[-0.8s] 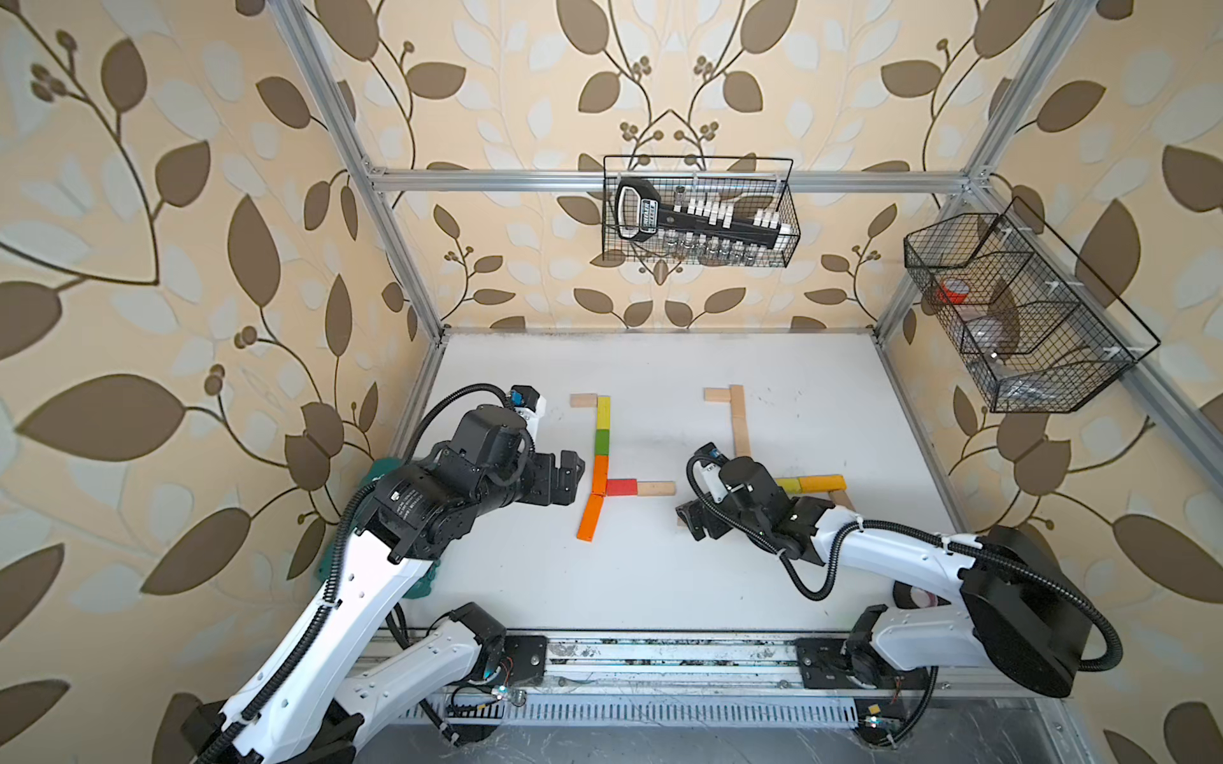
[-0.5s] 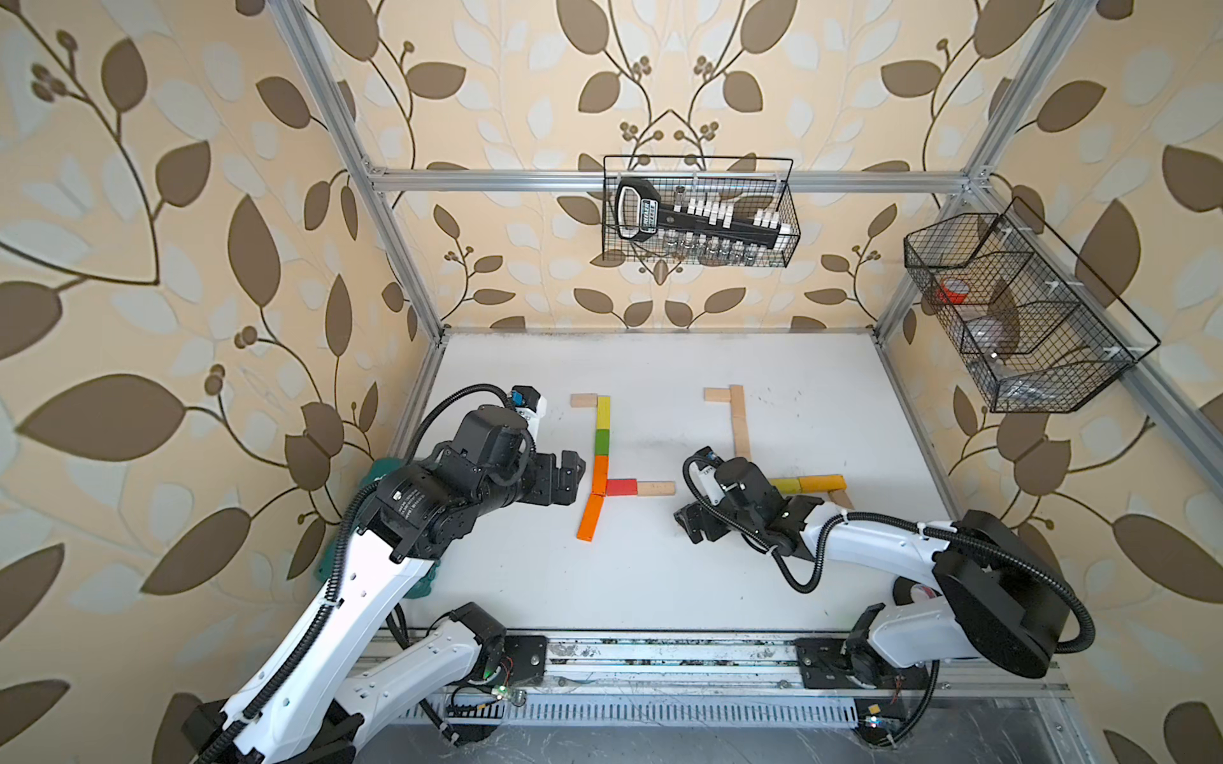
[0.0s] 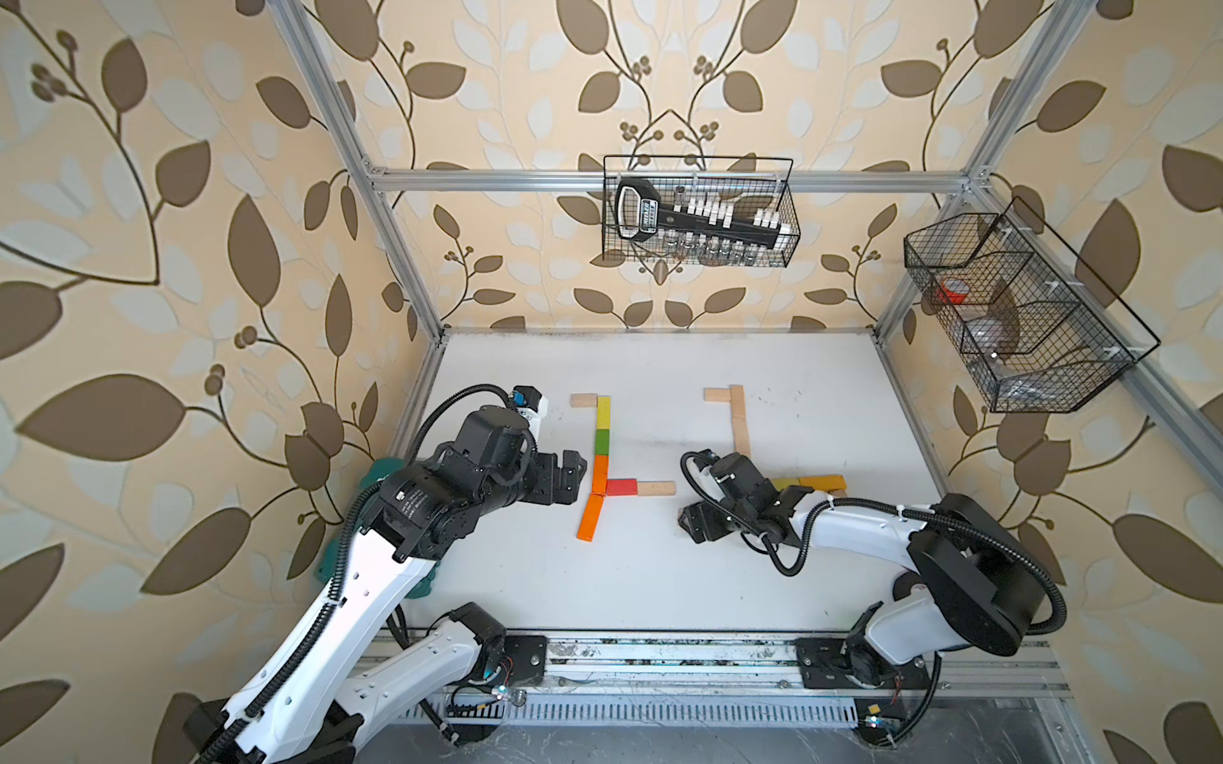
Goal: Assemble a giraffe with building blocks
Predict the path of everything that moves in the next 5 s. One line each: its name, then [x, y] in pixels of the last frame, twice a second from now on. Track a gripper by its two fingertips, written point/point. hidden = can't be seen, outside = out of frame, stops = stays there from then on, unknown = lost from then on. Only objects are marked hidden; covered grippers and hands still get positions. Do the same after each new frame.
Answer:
robot's right gripper: [681, 522]/[712, 508] [678, 554]/[704, 542] [672, 533]/[705, 529] [686, 531]/[703, 532] [677, 557]/[688, 555] [677, 536]/[687, 535] [671, 530]/[682, 528] [671, 526]/[682, 524] [673, 522]/[685, 521] [665, 523]/[690, 519] [665, 475]/[705, 469]

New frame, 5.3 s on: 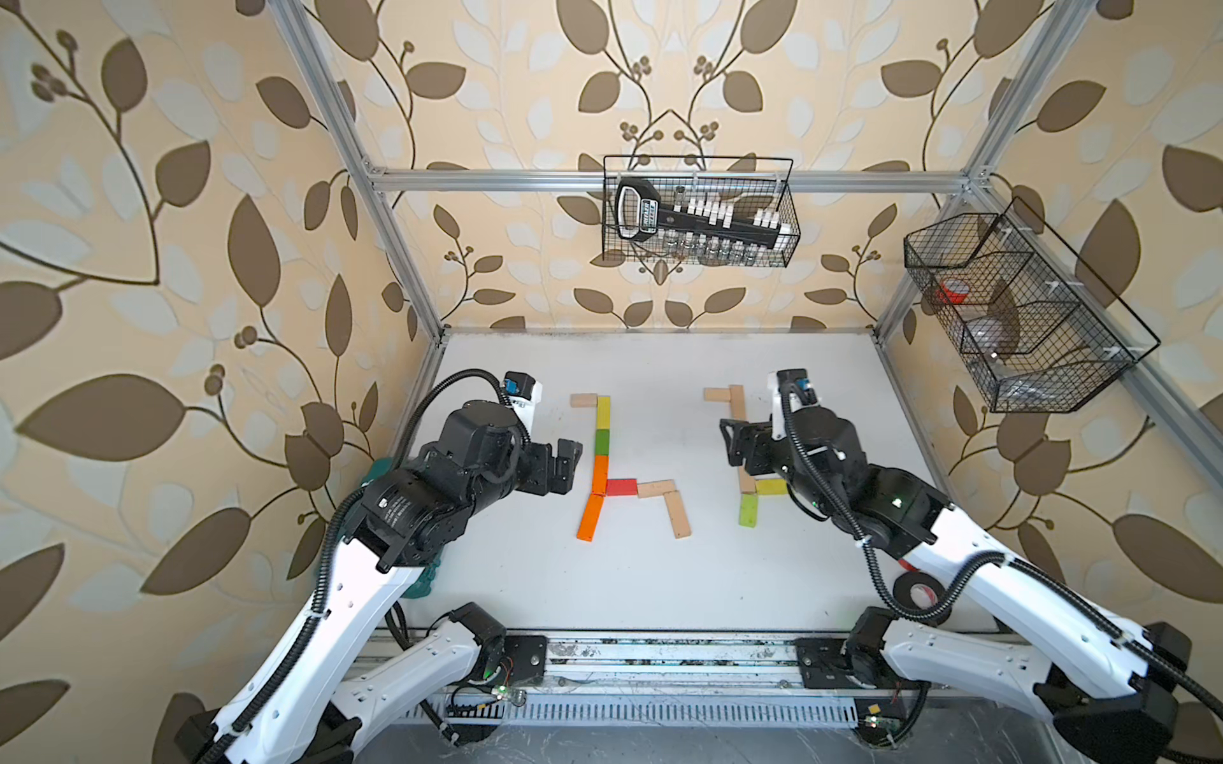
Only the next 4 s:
robot's left gripper: [522, 438]/[579, 448] [471, 429]/[533, 420] [462, 435]/[515, 415] [450, 460]/[497, 437] [469, 456]/[516, 444] [487, 437]/[534, 432] [495, 454]/[541, 452] stops
robot's right gripper: [722, 423]/[767, 419] [788, 413]/[835, 418] [836, 420]/[883, 434] [821, 427]/[865, 437] [798, 430]/[844, 433] stops

